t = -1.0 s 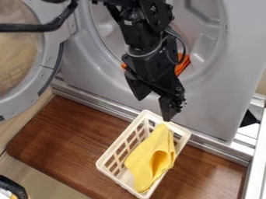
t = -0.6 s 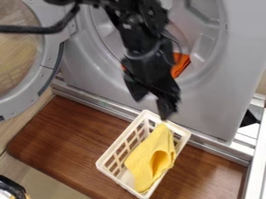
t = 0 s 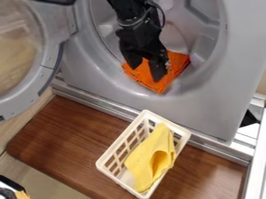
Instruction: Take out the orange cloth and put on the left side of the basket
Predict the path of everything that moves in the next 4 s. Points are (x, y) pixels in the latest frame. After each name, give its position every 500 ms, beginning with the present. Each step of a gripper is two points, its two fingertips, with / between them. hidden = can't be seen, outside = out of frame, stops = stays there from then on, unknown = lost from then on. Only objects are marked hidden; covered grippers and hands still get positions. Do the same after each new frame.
orange cloth: (157, 69) (157, 70) (157, 73) (152, 75) (131, 76) (92, 102) (83, 121) (89, 129) (95, 137)
black robot gripper: (134, 69)/(157, 81) (140, 67)/(158, 79) (143, 71)/(154, 79) (141, 74)/(147, 79) (119, 71)/(124, 76) (78, 100)/(84, 104) (70, 122)/(75, 126) (77, 121)/(90, 126) (85, 120)/(105, 127)

